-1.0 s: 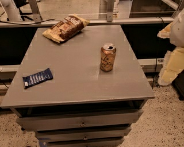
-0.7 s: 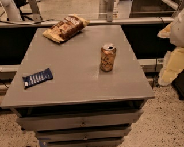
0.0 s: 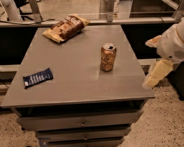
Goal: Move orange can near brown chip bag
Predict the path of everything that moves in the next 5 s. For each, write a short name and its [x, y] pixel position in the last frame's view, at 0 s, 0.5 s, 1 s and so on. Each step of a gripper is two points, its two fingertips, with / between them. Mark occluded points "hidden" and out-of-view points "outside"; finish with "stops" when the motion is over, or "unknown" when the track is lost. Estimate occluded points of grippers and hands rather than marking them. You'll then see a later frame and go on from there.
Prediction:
orange can: [108, 57] [108, 57] [108, 57] [108, 57] [108, 57] [107, 56] [102, 51] [98, 42] [98, 34] [93, 31] [87, 27]
robot gripper: [146, 86]/[147, 43] [127, 81]/[131, 45] [114, 74]/[122, 43] [109, 69]/[120, 42] [105, 66]/[115, 46] [101, 62]/[109, 49] [97, 57]/[105, 45] [93, 48]/[101, 36] [93, 40]/[101, 28] [88, 36]/[95, 25] [84, 32]/[89, 22]

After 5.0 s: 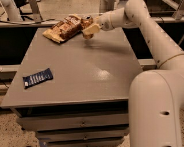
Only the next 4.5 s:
orange can: [87, 27] [82, 20] [80, 21] [79, 23] [78, 25] [77, 27] [78, 28] [78, 30] stops
robot gripper: [84, 32]/[89, 22] [79, 24]/[84, 14] [77, 25]/[83, 16] [76, 28]/[82, 18] [75, 29]/[81, 20] [74, 31]/[80, 22] [74, 31]/[80, 22] [75, 34]/[84, 21] [80, 34]/[90, 20] [88, 34]/[99, 18]

